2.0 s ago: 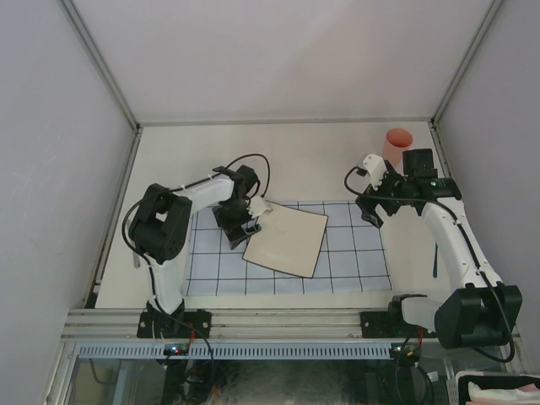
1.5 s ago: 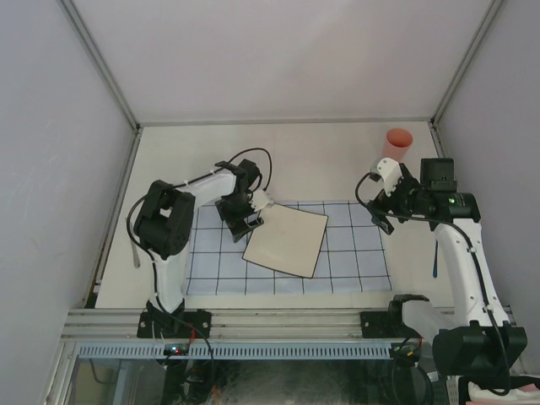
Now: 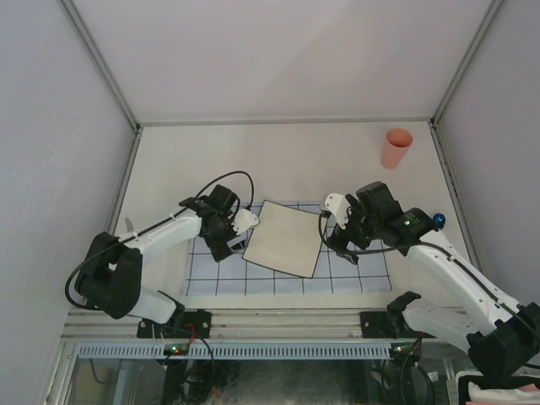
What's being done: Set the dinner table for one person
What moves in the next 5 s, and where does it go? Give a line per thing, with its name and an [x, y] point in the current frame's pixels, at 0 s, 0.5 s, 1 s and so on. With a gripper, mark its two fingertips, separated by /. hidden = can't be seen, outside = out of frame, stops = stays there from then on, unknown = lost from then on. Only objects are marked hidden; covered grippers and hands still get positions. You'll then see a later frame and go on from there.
robot's left gripper: [213, 233]/[224, 257] [219, 244]/[219, 244] [221, 247]/[221, 247] [221, 247]/[221, 247] [221, 245]/[221, 245] stops
robot's right gripper: [337, 254]/[349, 224] [336, 248]/[349, 219] [339, 245]/[353, 216] [344, 241]/[358, 212] [345, 240]/[359, 212] [347, 241]/[347, 240] [337, 257]/[337, 256] [300, 273]/[300, 273] [259, 284]/[259, 283] [244, 291]/[244, 290] [242, 290]/[242, 290]

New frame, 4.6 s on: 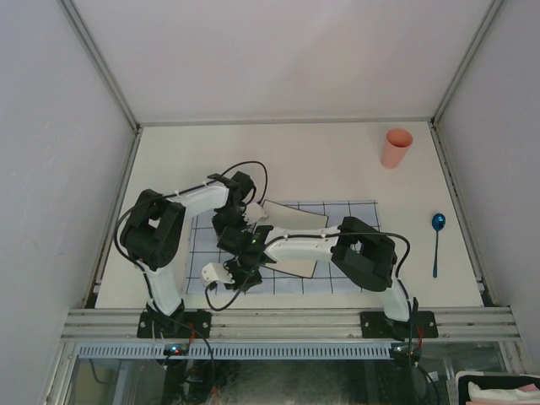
robot's left gripper: [222, 241]/[222, 241] [222, 240]/[222, 240] [222, 240]/[222, 240] [222, 239]/[222, 239] [223, 234]/[223, 234] [223, 235]/[223, 235] [224, 235]/[224, 235] [225, 233]/[225, 233] [247, 201]/[247, 201] [280, 190]/[280, 190] [295, 219]/[295, 219]
robot's right gripper: [244, 291]/[244, 290] [242, 290]/[241, 289] [240, 287]/[239, 287] [238, 283]/[238, 283] [237, 276]/[237, 276] [236, 281]/[236, 280] [236, 286]/[236, 286] [240, 281]/[239, 279] [295, 219]/[295, 218] [330, 254]/[330, 254] [343, 268]/[343, 267]

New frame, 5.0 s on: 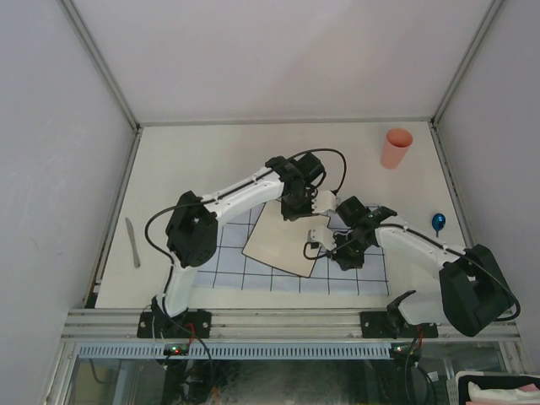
robot's left gripper: [295, 221]/[295, 221] [273, 214]/[273, 214] [248, 204]/[248, 204] [242, 213]/[242, 213] [238, 213]/[238, 213] [236, 211]/[236, 211] [233, 209]/[233, 209] [205, 183]/[222, 208] [215, 207]/[227, 228] [232, 233]/[237, 245] [232, 242]/[240, 252]
robot's right gripper: [343, 269]/[343, 268] [347, 273]/[348, 272] [348, 272]/[348, 271] [347, 263]/[347, 262] [347, 254]/[347, 254] [348, 251]/[348, 251] [347, 242]/[348, 237] [337, 216]/[352, 188] [333, 203]/[351, 195] [316, 218]/[329, 217] [311, 225]/[324, 225]

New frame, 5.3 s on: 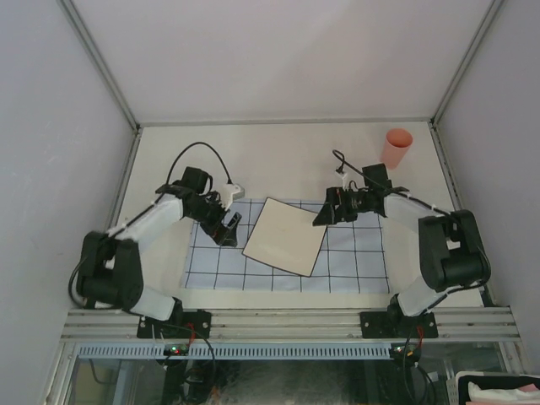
robot's left gripper: [223, 227]/[237, 244] [209, 198]/[229, 219] [178, 188]/[205, 206] [164, 165]/[196, 185] [144, 190]/[177, 206] [206, 216]/[228, 237] [233, 226]/[250, 245] [240, 231]/[257, 248] [244, 237]/[259, 253] [247, 244]/[261, 253] [247, 244]/[260, 253]
robot's right gripper: [314, 222]/[328, 219] [332, 199]/[356, 181] [355, 202]/[379, 176] [354, 215]/[381, 188] [343, 228]/[370, 212] [336, 230]/[361, 222] [331, 228]/[356, 217] [320, 233]/[342, 219] [309, 234]/[328, 222] [313, 228]/[333, 220] [317, 227]/[337, 223]

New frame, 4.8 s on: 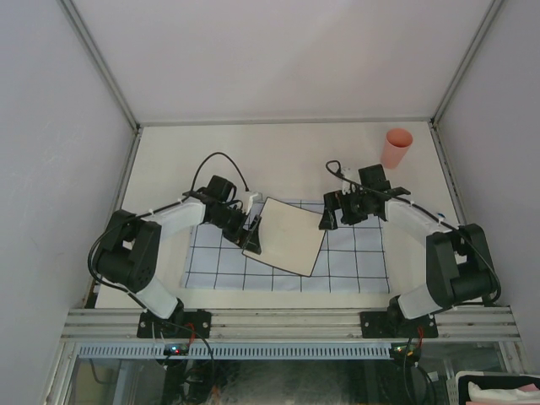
robot's left gripper: [247, 243]/[261, 252] [247, 244]/[260, 252] [245, 247]/[257, 254] [245, 247]/[253, 252] [250, 245]/[252, 247] [238, 239]/[249, 247] [245, 250]/[254, 254] [249, 255]/[254, 257] [249, 257]/[250, 258] [249, 257]/[249, 257] [252, 252]/[253, 252]
robot's right gripper: [320, 226]/[341, 220] [307, 230]/[326, 225] [303, 225]/[318, 222] [308, 224]/[320, 222] [315, 227]/[319, 227] [309, 228]/[320, 226] [312, 222]/[323, 220] [312, 219]/[320, 217] [310, 221]/[313, 221] [309, 219]/[312, 219] [305, 215]/[307, 215]

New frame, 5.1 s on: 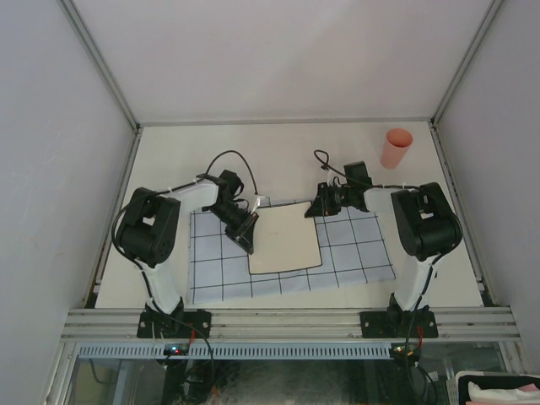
robot's left gripper: [252, 252]/[253, 253] [241, 239]/[244, 243] [214, 220]/[219, 224] [208, 221]/[208, 221] [226, 235]/[226, 235] [227, 244]/[227, 244] [231, 239]/[231, 239] [232, 232]/[232, 232] [232, 228]/[232, 228] [232, 223]/[232, 223] [226, 211]/[226, 212]
robot's right gripper: [305, 215]/[307, 215] [302, 217]/[309, 216] [311, 204]/[326, 201] [346, 198]/[349, 195] [355, 223]/[355, 222] [352, 226]/[352, 225] [354, 232]/[354, 232] [357, 234]/[357, 234] [358, 234]/[358, 233] [360, 233]/[360, 232] [327, 251]/[327, 235]

